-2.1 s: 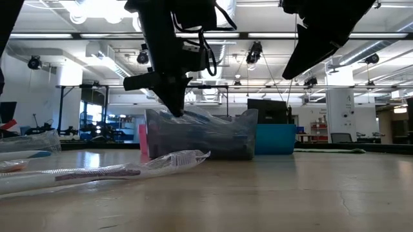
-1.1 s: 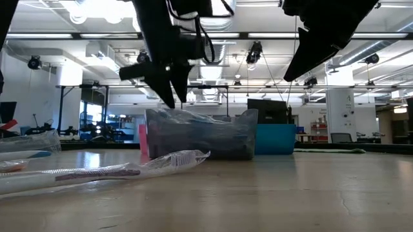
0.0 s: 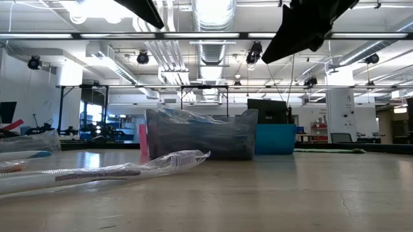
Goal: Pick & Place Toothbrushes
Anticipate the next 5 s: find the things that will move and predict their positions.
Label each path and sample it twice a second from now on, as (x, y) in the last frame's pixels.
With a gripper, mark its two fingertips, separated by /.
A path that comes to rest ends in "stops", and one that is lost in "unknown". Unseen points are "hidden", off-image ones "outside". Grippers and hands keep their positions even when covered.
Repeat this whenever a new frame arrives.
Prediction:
wrapped purple and white toothbrush: (100, 174) (100, 174) (100, 174) (101, 174) (106, 174) (119, 172) (128, 171) (120, 156) (131, 33) (146, 50) (162, 67)
robot's left gripper: (162, 27)/(157, 25) (137, 43)/(122, 25) (120, 73)/(110, 56) (84, 109)/(65, 95) (102, 174)/(95, 176) (112, 175)/(109, 177) (121, 171)/(120, 172) (106, 158)/(104, 158) (129, 38)/(128, 37) (159, 15)/(160, 15) (180, 39)/(181, 38)
robot's right gripper: (264, 60)/(265, 62) (254, 48)/(255, 50) (251, 44)/(253, 47) (251, 44)/(253, 48) (251, 44)/(253, 49) (252, 46)/(255, 52) stops

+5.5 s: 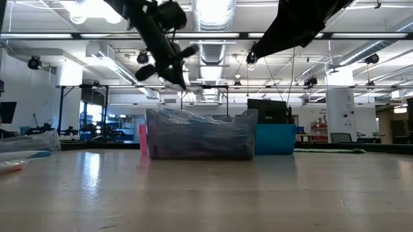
wrapped blue and white toothbrush: (21, 152) (21, 152) (21, 152) (21, 152) (21, 152) (21, 152) (21, 152) (21, 152) (21, 152) (21, 152) (28, 146)
robot's left gripper: (183, 88)/(184, 87) (178, 117)/(180, 117) (175, 133)/(177, 133) (172, 134)/(177, 133) (171, 119)/(181, 117) (183, 61)/(189, 52) outside outside (46, 83)/(35, 70) (32, 135)/(23, 135) (35, 159)/(28, 163)

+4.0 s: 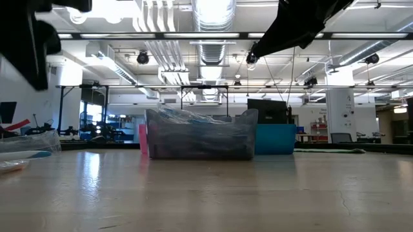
wrapped blue and white toothbrush: (21, 152) (21, 152) (28, 146) (64, 113) (100, 81) (142, 64) (187, 72) (200, 90) (202, 106) (201, 111) (199, 115)
robot's left gripper: (46, 83)/(35, 70) (32, 135)/(23, 135) (35, 159)/(28, 163) (44, 154)/(42, 155) (103, 79)/(99, 77) (196, 39)/(194, 39) (221, 62)/(220, 63) (235, 86)/(234, 88) (235, 109)/(233, 111) (237, 112)/(235, 114) (237, 108)/(231, 117)
robot's right gripper: (255, 54)/(255, 55) (254, 53)/(255, 55) (254, 52)/(255, 55) (253, 52)/(256, 56) (253, 52)/(255, 56) (271, 31)/(273, 31) (289, 24)/(292, 26) (291, 38)/(297, 41) stops

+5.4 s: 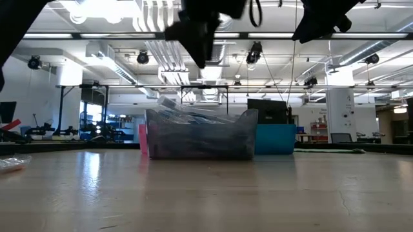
wrapped orange and white toothbrush: (10, 165) (10, 165) (10, 165) (10, 165) (10, 165) (9, 165) (8, 164) (32, 119) (147, 7) (203, 4) (214, 11)
robot's left gripper: (209, 62)/(203, 70) (179, 15)/(172, 10) (99, 2)/outside (58, 88)/(27, 90) (15, 137)/outside outside outside outside outside outside (214, 18)/(214, 17)
robot's right gripper: (292, 40)/(299, 43) (293, 41)/(300, 44) (294, 42)/(299, 43) (293, 41)/(299, 44) (292, 41)/(299, 44) (292, 41)/(299, 44) (293, 41)/(299, 44) (292, 41)/(299, 45) (299, 67)/(303, 70) (279, 48)/(279, 53) (282, 17)/(279, 23)

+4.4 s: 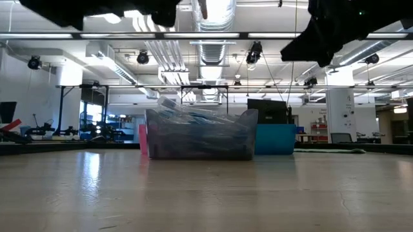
wrapped orange and white toothbrush: (201, 3) (212, 9) (223, 16) (234, 23) (234, 24) (234, 25) (236, 31) (242, 48) (245, 71) (253, 109) hidden
robot's left gripper: outside (210, 10)/(209, 8) (234, 31)/(234, 30) (236, 29)/(236, 28) (236, 29)/(236, 28) (236, 32)/(235, 29) (223, 44)/(220, 38) (175, 40)/(170, 34) (170, 34)/(165, 28) stops
robot's right gripper: (282, 58)/(283, 63) (282, 20)/(280, 27) (254, 9)/(252, 14) (230, 4)/(228, 13) (223, 9)/(222, 12) (223, 15)/(223, 16) (224, 16)/(224, 17) (235, 46)/(235, 47) (243, 72)/(244, 72) (249, 116)/(250, 117) (254, 130)/(256, 131)

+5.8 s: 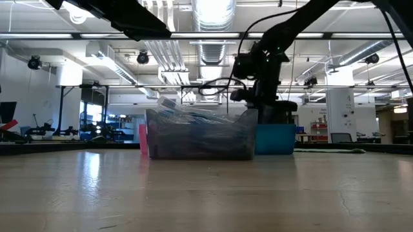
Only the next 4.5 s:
robot's left gripper: (170, 35)/(165, 29) (172, 32)/(166, 26) (149, 40)/(141, 33) (126, 52)/(117, 45) (122, 59)/(114, 54) (109, 68)/(100, 62) (109, 75)/(100, 70) stops
robot's right gripper: (255, 132)/(261, 133) (249, 106)/(258, 109) (243, 48)/(243, 48) (267, 34)/(267, 34) (299, 30)/(299, 30) (313, 29)/(312, 29) (318, 36)/(318, 36) (328, 58)/(328, 59) (324, 62)/(324, 62) (325, 62)/(324, 62)

